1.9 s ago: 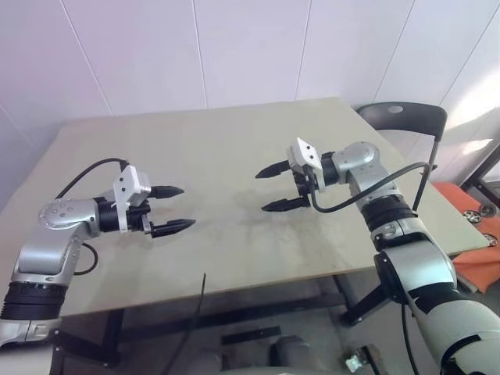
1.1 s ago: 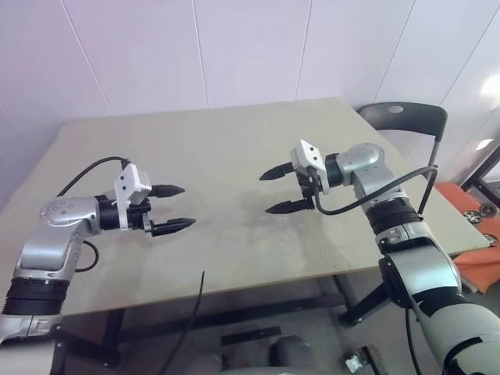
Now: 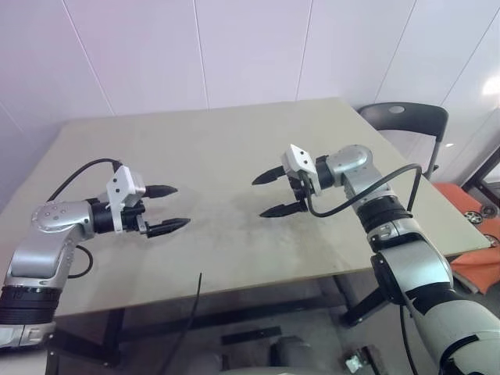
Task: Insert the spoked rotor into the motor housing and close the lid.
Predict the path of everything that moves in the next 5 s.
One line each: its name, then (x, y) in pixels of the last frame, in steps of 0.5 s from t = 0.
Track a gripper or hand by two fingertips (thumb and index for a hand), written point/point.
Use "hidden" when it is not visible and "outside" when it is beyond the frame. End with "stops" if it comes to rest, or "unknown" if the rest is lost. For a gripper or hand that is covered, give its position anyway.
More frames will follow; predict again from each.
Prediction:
grey motor housing with hinged lid: (111, 208) (111, 208) (111, 208) hidden hidden (111, 208) (256, 158) (398, 185) (425, 196) (424, 193) (424, 184)
left gripper: (177, 190)/(191, 220) (175, 160)/(202, 175) (147, 140)/(177, 134) (121, 173)/(150, 161) (120, 169)/(149, 156) (123, 165)/(150, 151) (125, 155)/(153, 142) (129, 151)/(157, 139) (134, 150)/(163, 137) (138, 146)/(166, 134) (140, 148)/(167, 136)
right gripper: (252, 184)/(259, 216) (239, 136)/(227, 163) (246, 133)/(223, 152) (277, 143)/(250, 152) (278, 143)/(250, 156) (280, 143)/(249, 159) (276, 141)/(245, 158) (279, 143)/(245, 160) (282, 145)/(248, 161) stops
hand on the left: outside outside outside outside outside (136, 192)/(115, 184) (262, 158)/(237, 152) (418, 195)/(373, 177) (451, 200)/(403, 185) (445, 183)/(401, 183) (438, 165)/(413, 164)
hand on the right: outside outside outside outside outside (359, 245)/(353, 254) (358, 245)/(353, 254) (405, 227)/(387, 236) (432, 204)/(405, 205) (436, 199)/(406, 197) (439, 196)/(411, 195)

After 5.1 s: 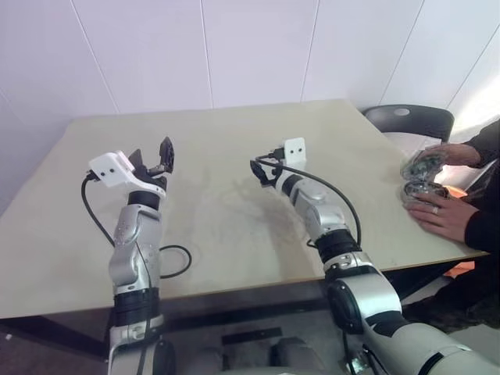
grey motor housing with hinged lid: (424, 182) (423, 177) (423, 178) (423, 178) (424, 179) (448, 184) (479, 190) (482, 201) (474, 194) (479, 193) (478, 202)
spoked rotor: (425, 191) (425, 191) (425, 191) (425, 191) (427, 191) (456, 181) (491, 171) (492, 181) (495, 173) (495, 174) (491, 180)
left gripper: (140, 148)/(167, 137) (145, 145)/(173, 134) (146, 143)/(175, 132) (148, 143)/(177, 133) (147, 143)/(175, 132) (144, 147)/(172, 136) (145, 144)/(173, 133) (146, 138)/(174, 127) (144, 143)/(173, 133) (147, 139)/(176, 128) (148, 139)/(177, 128)
hand on the left: (436, 162)/(416, 159) (444, 157)/(436, 151) (447, 162)/(434, 166) (434, 186)/(414, 187) (440, 188)/(417, 187) (460, 183)/(441, 183) (479, 176)/(468, 180) (483, 186)/(471, 190) (485, 177)/(473, 184) (486, 178)/(474, 185) (482, 184)/(470, 192)
hand on the right: (440, 195)/(412, 195) (444, 195)/(415, 195) (444, 195)/(413, 195) (443, 193)/(415, 194) (444, 189)/(421, 193) (464, 185)/(435, 193) (485, 177)/(452, 189) (481, 188)/(456, 200) (491, 172)/(452, 205) (496, 173)/(455, 203) (487, 187)/(450, 209)

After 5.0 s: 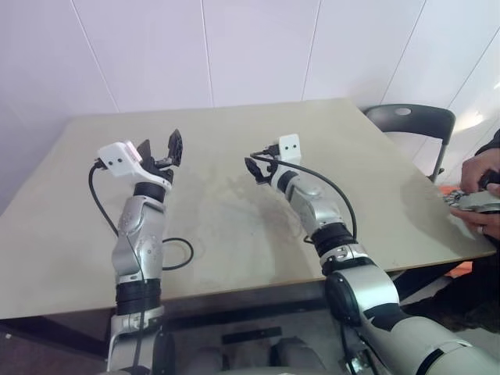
grey motor housing with hinged lid: (478, 202) (465, 192) (440, 182) (397, 172) (347, 178) (336, 185) stops
spoked rotor: (491, 180) (478, 177) (450, 170) (400, 160) (338, 159) (296, 147) (212, 186) (169, 216) (163, 220) stops
hand on the left: (482, 184)/(470, 192) (480, 180)/(463, 188) (463, 172)/(437, 176) (414, 157)/(390, 157) (348, 150)/(335, 148) (306, 148)/(294, 139) (219, 185)/(206, 181) (213, 166)/(202, 165) (345, 190)/(323, 196) (301, 111)/(293, 114) (185, 215)/(160, 212)
hand on the right: (487, 187)/(450, 209) (478, 185)/(440, 199) (446, 175)/(415, 191) (401, 161)/(378, 181) (355, 166)/(340, 187) (339, 203)/(330, 218) (344, 225)/(336, 235) stops

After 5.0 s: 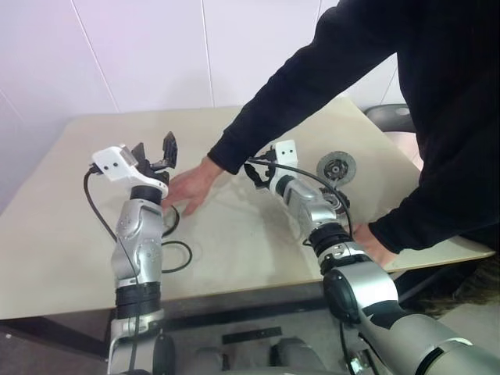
spoked rotor: (163, 220) (282, 120) (417, 98) hidden hidden hidden hidden hidden hidden hidden hidden
left gripper: (142, 142)/(171, 131) (139, 145)/(168, 133) (139, 144)/(168, 133) (139, 145)/(168, 134) (139, 151)/(168, 141) (138, 157)/(168, 148) (143, 156)/(173, 148) (142, 157)/(172, 149) (137, 160)/(169, 153) (125, 170)/(161, 163) (112, 179)/(153, 174)
right gripper: (276, 146)/(244, 163) (273, 147)/(241, 165) (273, 146)/(242, 164) (279, 144)/(247, 161) (301, 138)/(269, 152) (326, 134)/(293, 145) (335, 119)/(298, 129) (342, 102)/(302, 115) (343, 98)/(301, 112) (342, 117)/(303, 129) (342, 135)/(306, 145)
hand on the left: (185, 215)/(160, 212) (287, 123)/(274, 115) (418, 101)/(408, 94) outside outside outside outside outside outside outside outside
hand on the right: (345, 228)/(337, 237) (342, 228)/(337, 237) (435, 137)/(421, 143) (488, 81)/(471, 95) outside outside outside outside outside outside outside

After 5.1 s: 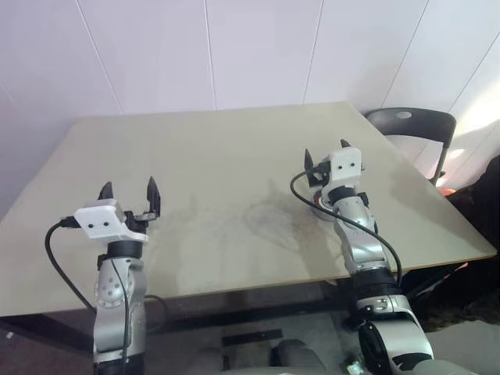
left gripper: (109, 181)/(152, 176) (117, 178)/(157, 172) (122, 181)/(159, 172) (123, 181)/(159, 171) (126, 180)/(162, 172) (127, 179)/(163, 171) (129, 178)/(165, 170) stops
right gripper: (341, 139)/(306, 148) (338, 138)/(303, 147) (336, 136)/(301, 146) (335, 135)/(300, 145) stops

